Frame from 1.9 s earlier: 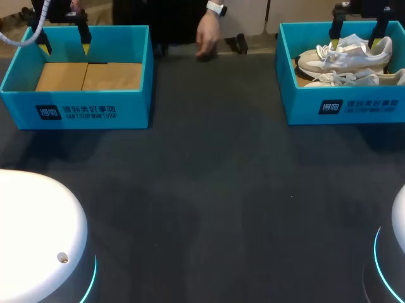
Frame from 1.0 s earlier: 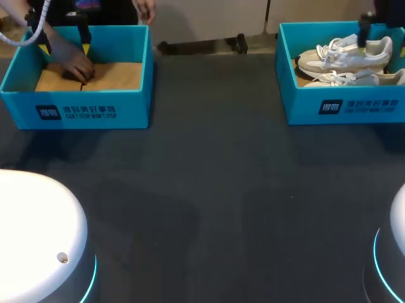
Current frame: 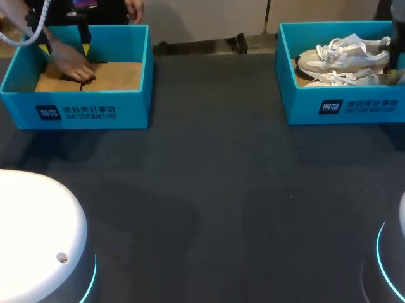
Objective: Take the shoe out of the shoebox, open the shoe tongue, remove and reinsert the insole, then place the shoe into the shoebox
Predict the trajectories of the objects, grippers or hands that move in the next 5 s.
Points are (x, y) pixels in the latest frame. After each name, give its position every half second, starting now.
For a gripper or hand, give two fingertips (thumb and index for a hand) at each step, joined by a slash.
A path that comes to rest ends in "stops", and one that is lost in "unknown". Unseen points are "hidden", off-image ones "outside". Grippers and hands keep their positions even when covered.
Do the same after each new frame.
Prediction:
white sneaker: (356, 90) (356, 90) (357, 90) (357, 89) (357, 75) (356, 57) (356, 39) (351, 36) (330, 53) (290, 83) (255, 115)
hand on the left: (92, 70)/(94, 78) (92, 71)/(94, 80) (87, 76)/(87, 86) (72, 88)/(69, 98) (71, 90)/(66, 100) (72, 90)/(67, 99) (74, 89)/(68, 99) (76, 89)/(70, 98) (91, 85)/(85, 94) (97, 67)/(93, 78) (106, 64)/(102, 72)
robot's right gripper: (396, 76)/outside (396, 81)/outside (396, 90)/outside (403, 92)/outside outside outside outside outside (391, 51)/(397, 51) (353, 82)/(359, 81) (319, 116)/(325, 115)

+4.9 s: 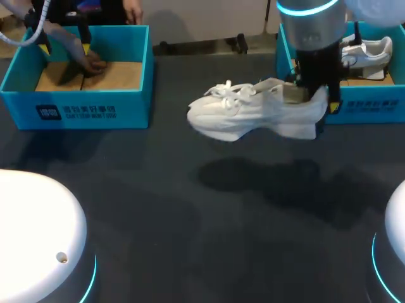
white sneaker: (258, 112) (240, 128) (240, 128) (234, 142) (234, 165) (230, 172) (229, 180) stops
hand on the left: (105, 64)/(101, 71) (110, 62)/(103, 73) (108, 62)/(103, 73) (109, 61)/(103, 74) (109, 61)/(103, 74) (103, 66)/(97, 76) (100, 68)/(95, 76) (88, 57)/(83, 66) (69, 39)/(65, 48) outside outside
hand on the right: (129, 20)/(134, 27) (127, 20)/(132, 27) (127, 20)/(132, 27) (127, 20)/(131, 27) (127, 19)/(131, 26) (129, 18)/(133, 25) (126, 12)/(131, 18) outside outside outside outside
robot's right gripper: (324, 111)/(330, 111) (308, 127)/(313, 126) (308, 127)/(314, 126) (300, 142)/(305, 142) (297, 160)/(302, 160) (290, 169)/(295, 168) (287, 179)/(292, 179) (287, 182)/(292, 182) (276, 178)/(300, 179) (267, 173)/(301, 165) (263, 164)/(294, 146)

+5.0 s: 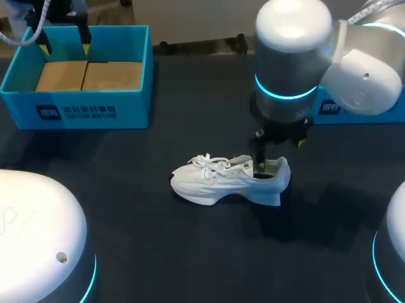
robot's right gripper: (263, 164)/(294, 146) (271, 164)/(289, 138) (278, 165)/(288, 138) (276, 164)/(285, 136) (290, 170)/(291, 140) (307, 173)/(301, 144) (317, 179)/(310, 149) (319, 187)/(315, 158) (317, 186)/(313, 157) (296, 190)/(296, 162) (281, 198)/(281, 171)

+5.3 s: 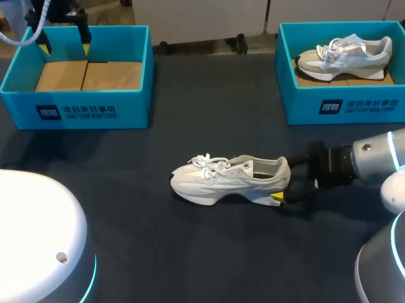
robot's left gripper: (52, 53)/(85, 52) (52, 53)/(85, 52) (52, 53)/(85, 52) (52, 53)/(85, 52) (53, 54)/(86, 53) (84, 69)/(119, 65) (115, 83)/(150, 82) (140, 106)/(176, 107) (167, 129)/(203, 132) (181, 134)/(215, 138) (181, 133)/(216, 138)
robot's right gripper: (273, 196)/(275, 170) (262, 199)/(263, 173) (259, 195)/(259, 173) stops

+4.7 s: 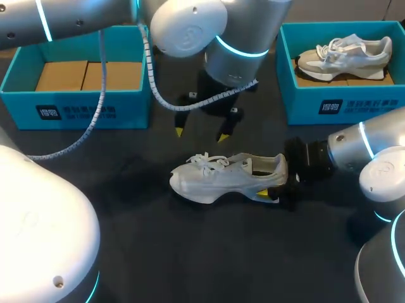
robot's left gripper: (181, 133)/(216, 138) (181, 133)/(215, 138) (184, 135)/(218, 141) (212, 145)/(245, 153) (223, 153)/(256, 159) (221, 162)/(253, 167) (214, 166)/(245, 172) (211, 160)/(237, 165) (212, 160)/(215, 161) (193, 165)/(194, 165) (175, 174)/(186, 175)

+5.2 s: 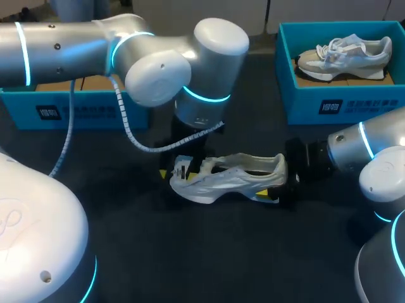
robot's left gripper: (165, 175)/(185, 177) (160, 170)/(192, 171) (174, 155)/(206, 166) (187, 128)/(213, 148) (214, 117)/(227, 144) (238, 136)/(238, 150) (238, 142)/(238, 143) (244, 154)/(244, 154) (251, 167)/(251, 167) (249, 176)/(249, 176) (250, 179)/(249, 181)

